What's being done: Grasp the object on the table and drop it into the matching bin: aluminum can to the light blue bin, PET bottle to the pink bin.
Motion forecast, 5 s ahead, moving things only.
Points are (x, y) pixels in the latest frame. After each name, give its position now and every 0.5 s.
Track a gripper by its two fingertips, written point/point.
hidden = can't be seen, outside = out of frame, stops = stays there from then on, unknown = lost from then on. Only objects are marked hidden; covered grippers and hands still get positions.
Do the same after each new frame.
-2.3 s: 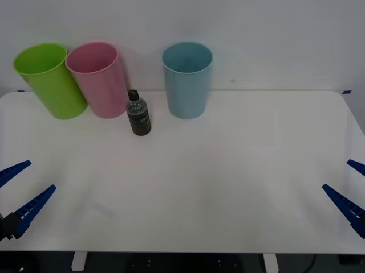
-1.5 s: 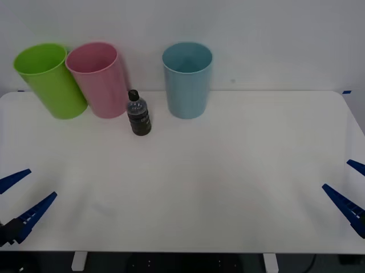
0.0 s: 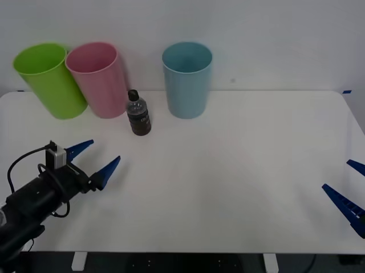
small PET bottle with black cap: (139, 114) (139, 114) (139, 114) (139, 114) (139, 114) (139, 114) (138, 114) (137, 114) (136, 114) (130, 116) (120, 115)
robot's left gripper: (117, 156)/(92, 142) (119, 152)/(94, 141) (127, 145)/(101, 137) (133, 135)/(109, 128) (140, 125)/(115, 119) (148, 116)/(123, 110) (151, 112)/(126, 107) (144, 110)/(133, 108) (140, 110)/(135, 108) (136, 113)/(131, 112) (126, 111)/(121, 110)

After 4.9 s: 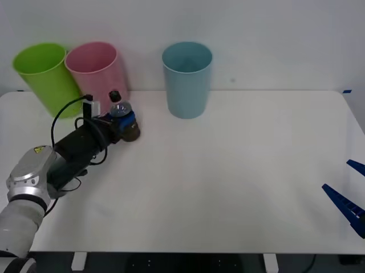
small PET bottle with black cap: (124, 117) (110, 110) (96, 97) (89, 76) (87, 52) (87, 31) (85, 17) (80, 12) (81, 16) (84, 21) hidden
robot's left gripper: (128, 112)/(124, 111) (114, 104)/(109, 103) (98, 91)/(93, 90) (93, 69)/(88, 69) (86, 34)/(81, 35) (87, 14)/(81, 15) (89, 5)/(83, 5) (80, 1)/(73, 0) (83, 1)/(73, 0) (95, 3)/(63, 3) (80, 23)/(52, 25)

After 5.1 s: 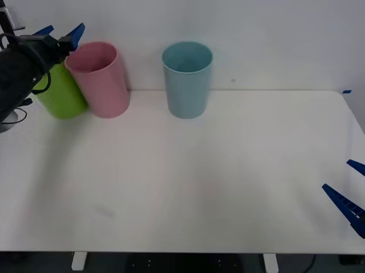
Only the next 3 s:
robot's left gripper: (78, 26)/(50, 29) (72, 49)/(46, 48) (75, 77)/(53, 68) (64, 110)/(41, 92) (51, 138)/(31, 116) (30, 162)/(10, 141) (18, 185)/outside

